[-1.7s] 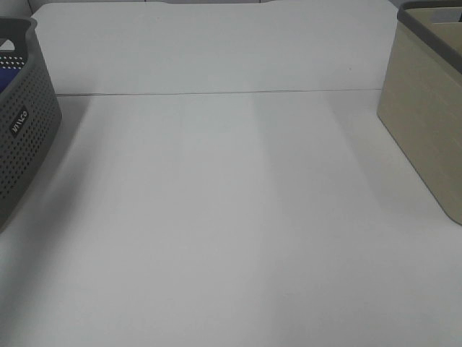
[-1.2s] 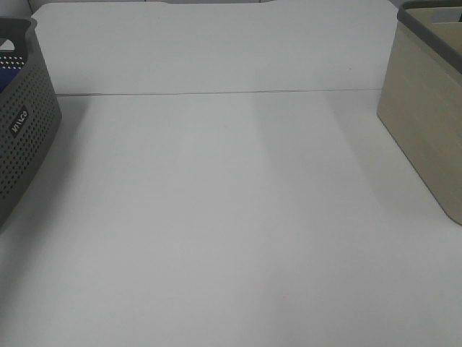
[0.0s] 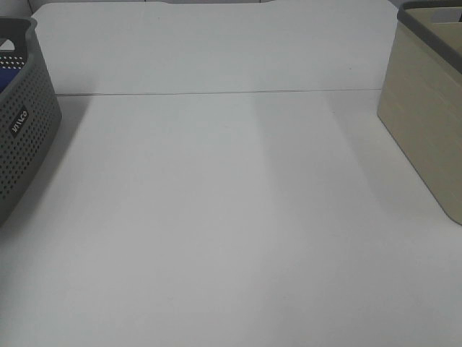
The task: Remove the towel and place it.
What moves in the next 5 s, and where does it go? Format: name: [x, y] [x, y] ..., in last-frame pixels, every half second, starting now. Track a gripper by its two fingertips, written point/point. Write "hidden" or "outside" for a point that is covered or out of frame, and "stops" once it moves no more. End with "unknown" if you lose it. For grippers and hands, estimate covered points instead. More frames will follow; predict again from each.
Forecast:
blue towel: [7, 78] [7, 78] [7, 78] [7, 78] [7, 78] [7, 78] [5, 77] [8, 59] [22, 43] [63, 52] [95, 58]

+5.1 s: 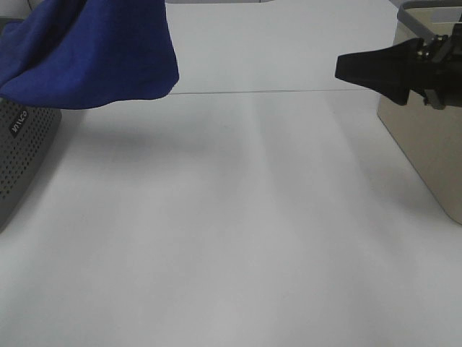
blue towel: [96, 58] [98, 59] [98, 59] [102, 59] [106, 59] [113, 59] [159, 57] [195, 80] [256, 84] [245, 103] [232, 90]
right gripper: [336, 76]/[339, 58] [235, 79]/[235, 64] [178, 76]/[177, 64] [176, 88]/[175, 78] [173, 101]/[172, 92] [177, 109]/[177, 103] [259, 73]/[257, 68] outside outside outside outside

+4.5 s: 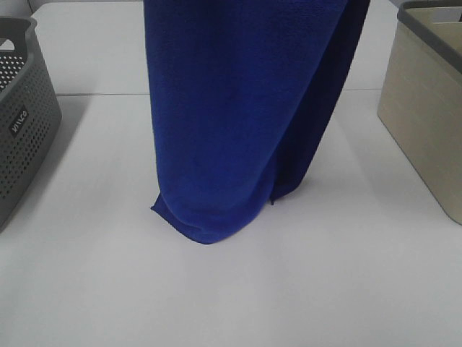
blue towel: [245, 104] [233, 91] [220, 77] [217, 50] [222, 51] [229, 74] [231, 90] [232, 141] [227, 198] [227, 236] [229, 244]
left gripper: outside outside outside outside outside [154, 13]/[158, 13] [119, 75]/[123, 74] [88, 155]/[94, 153] [64, 284]/[71, 282] [58, 346]/[66, 346] [58, 346]/[66, 346]
right gripper: outside outside outside outside outside [312, 25]/[316, 26] [339, 84]/[344, 85] [376, 164]/[382, 166] [394, 263]/[401, 265] [413, 341]/[420, 343] [422, 346]/[429, 346]

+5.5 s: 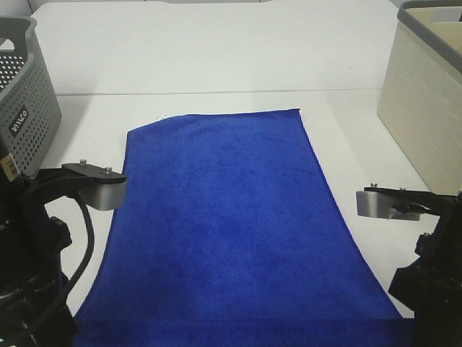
left gripper: [58, 346]/[66, 346] [68, 346]/[84, 346] [64, 346]/[89, 346] [60, 346]/[93, 346] [51, 346]/[97, 346] [37, 328]/[88, 330] [19, 228]/[70, 234] [46, 136]/[89, 132] [85, 107]/[122, 104] [110, 115]/[144, 111] [107, 119]/[141, 116]
right gripper: [423, 346]/[430, 346] [423, 346]/[433, 346] [425, 346]/[451, 346] [426, 346]/[458, 346] [420, 346]/[455, 346] [404, 317]/[439, 317] [383, 182]/[408, 179] [351, 99]/[373, 99] [337, 68]/[353, 74] [323, 78]/[345, 84] [302, 93]/[329, 95]

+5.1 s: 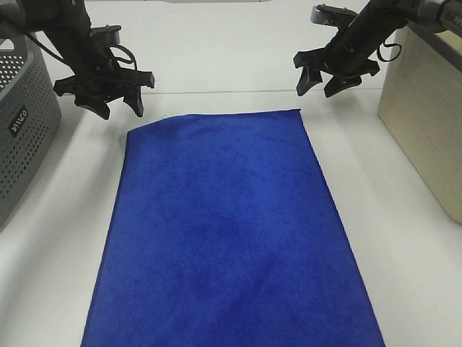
blue towel: [227, 244] [227, 244] [227, 244] [227, 244] [227, 244] [227, 244] [227, 242] [222, 234] [222, 223] stops
left gripper: [106, 119]/[140, 116] [114, 124]/[146, 121] [121, 128]/[152, 125] [129, 133]/[151, 131] [141, 133]/[146, 133] [144, 135]/[148, 135] [147, 129]/[150, 129] [148, 101]/[152, 100] [150, 83]/[154, 81] [150, 90]/[154, 88] [152, 98]/[155, 95]
right gripper: [300, 95]/[327, 97] [292, 107]/[318, 106] [289, 117]/[314, 117] [292, 119]/[308, 119] [298, 120]/[301, 121] [298, 121]/[302, 121] [298, 119]/[302, 119] [297, 95]/[300, 96] [297, 74]/[300, 77] [297, 83]/[300, 85] [297, 86]/[300, 88]

